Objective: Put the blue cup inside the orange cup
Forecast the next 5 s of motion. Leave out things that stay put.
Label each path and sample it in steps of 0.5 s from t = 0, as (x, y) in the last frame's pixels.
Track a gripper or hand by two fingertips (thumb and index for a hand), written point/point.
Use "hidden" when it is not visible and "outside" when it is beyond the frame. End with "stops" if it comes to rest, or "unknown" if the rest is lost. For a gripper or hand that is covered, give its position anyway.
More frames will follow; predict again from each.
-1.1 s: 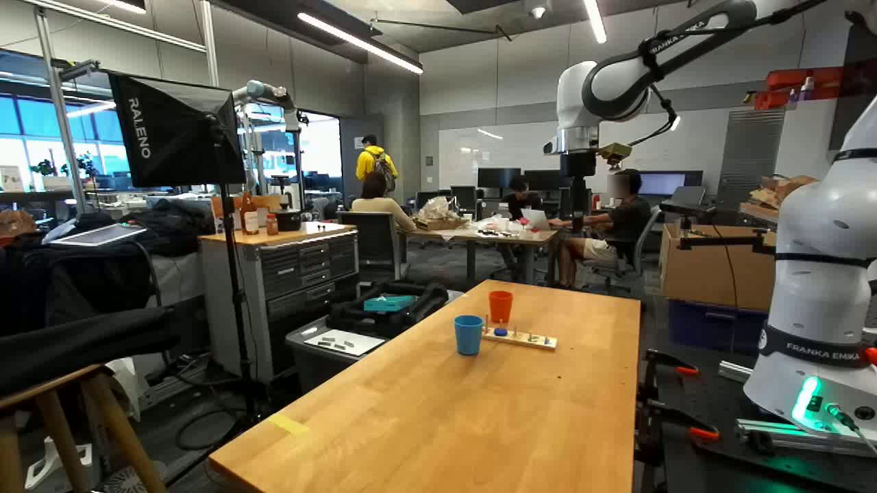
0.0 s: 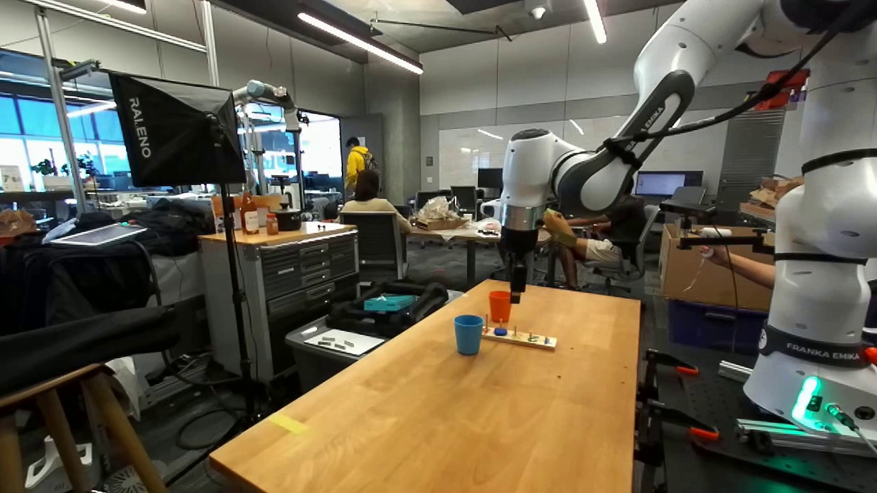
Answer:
blue cup: (469, 334) (469, 334) (469, 334) (469, 332) (468, 307) (468, 281) (474, 269) (492, 277) (503, 282) stops
human hand: (704, 248)/(693, 249) (696, 256)/(688, 260) (695, 256)/(687, 262) (697, 259)/(689, 264) (715, 257)/(708, 262) (733, 255)/(726, 260) (742, 257)/(735, 262) (738, 265)/(731, 270) stops
gripper: (511, 281)/(515, 302) (473, 298)/(473, 321) (469, 324)/(466, 346) (464, 334)/(462, 346) (464, 339)/(464, 340) (460, 304)/(459, 305) (472, 262)/(471, 263) (492, 276)/(492, 277) (500, 289)/(499, 289) stops

